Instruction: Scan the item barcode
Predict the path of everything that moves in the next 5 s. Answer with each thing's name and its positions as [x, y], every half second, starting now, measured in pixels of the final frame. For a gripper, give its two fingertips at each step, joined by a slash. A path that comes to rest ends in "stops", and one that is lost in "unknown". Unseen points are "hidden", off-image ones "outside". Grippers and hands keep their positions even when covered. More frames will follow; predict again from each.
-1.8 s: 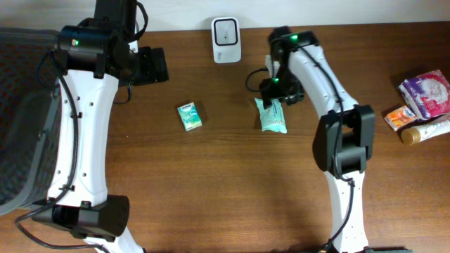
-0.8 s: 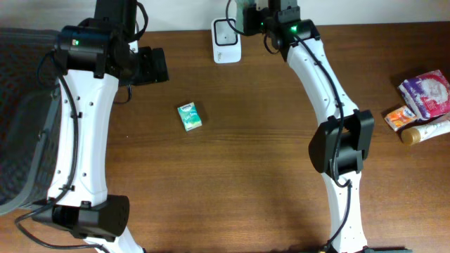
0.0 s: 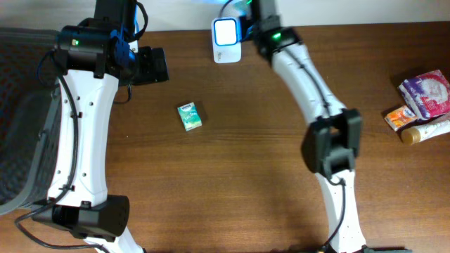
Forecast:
teal wipes pouch: [242, 6] [375, 86] [377, 88] stops
small green tissue pack: [189, 117] [189, 117] [189, 117] [189, 117] [192, 116] [213, 93] [237, 58] [236, 52] hidden hidden hidden
right gripper: [242, 14]/[245, 7] [376, 79]/[383, 79] [295, 76]/[301, 65] [218, 82]/[225, 67] [190, 111]/[198, 106] [215, 93]/[218, 88] [239, 60]/[239, 56] [230, 49]/[232, 44] [221, 36]/[227, 30] [228, 25]/[234, 18] [368, 70]/[376, 69]

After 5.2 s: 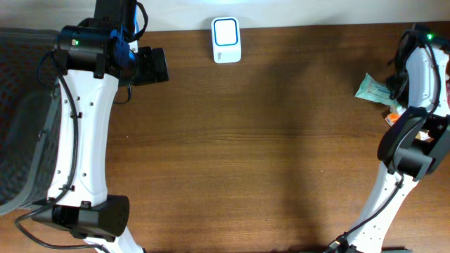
right gripper: [395, 103]/[404, 104] [363, 85]/[378, 70] [326, 77]/[342, 47] [316, 114]/[320, 80] [340, 147]/[349, 123] [346, 164]/[396, 169] [347, 165]/[395, 171] [344, 164]/[391, 170] [329, 159]/[374, 160] [314, 154]/[357, 150] [311, 153]/[354, 148]

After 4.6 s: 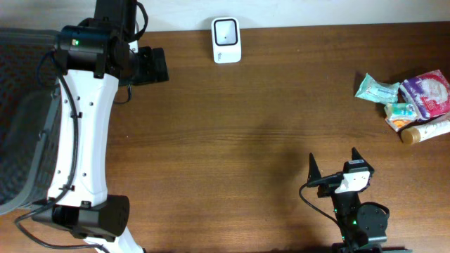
left gripper: [162, 50]/[167, 79] [162, 50]/[167, 79] [162, 50]/[167, 79] [164, 52]/[168, 81] [159, 80]/[172, 102] [117, 154]/[162, 156] [113, 157]/[157, 157] [110, 160]/[153, 158] stops

